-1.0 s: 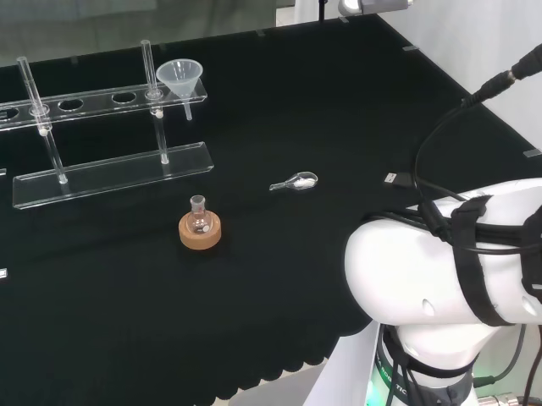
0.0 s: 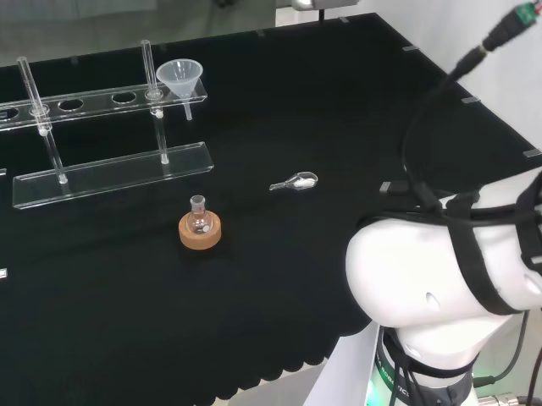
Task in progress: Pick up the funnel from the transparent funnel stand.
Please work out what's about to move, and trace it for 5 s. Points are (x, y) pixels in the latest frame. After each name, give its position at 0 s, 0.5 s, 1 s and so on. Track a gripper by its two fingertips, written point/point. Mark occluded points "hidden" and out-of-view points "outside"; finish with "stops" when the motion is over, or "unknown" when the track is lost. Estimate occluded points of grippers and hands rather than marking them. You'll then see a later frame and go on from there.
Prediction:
robot gripper: outside outside (173, 40)/(181, 1) (159, 59)/(169, 2) (154, 68)/(164, 8) (160, 79)/(169, 20) (164, 84)/(171, 26) (167, 88)/(174, 32) (169, 90)/(175, 37) (165, 83)/(173, 40) (164, 89)/(173, 47)

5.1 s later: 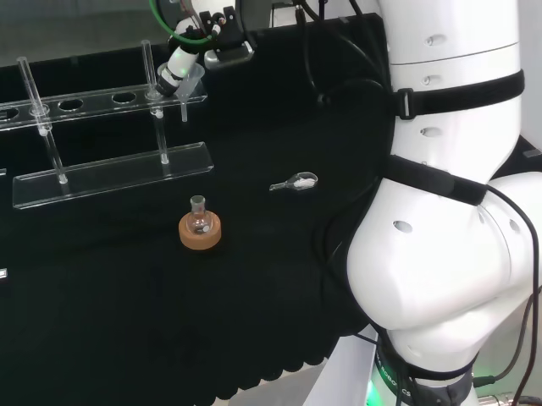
translucent plastic funnel: (181, 84) (181, 84) (181, 84) (181, 84) (181, 84) (181, 84) (182, 83) (183, 77) (183, 70) (179, 56) (176, 43)
robot gripper: (163, 90)/(173, 48) (162, 92)/(171, 51) (169, 95)/(176, 55) (168, 94)/(176, 54) (167, 93)/(175, 55) (170, 91)/(178, 60) (171, 89)/(179, 67) (170, 85)/(179, 63) (169, 81)/(178, 58) (165, 69)/(174, 47) (161, 57)/(171, 35)

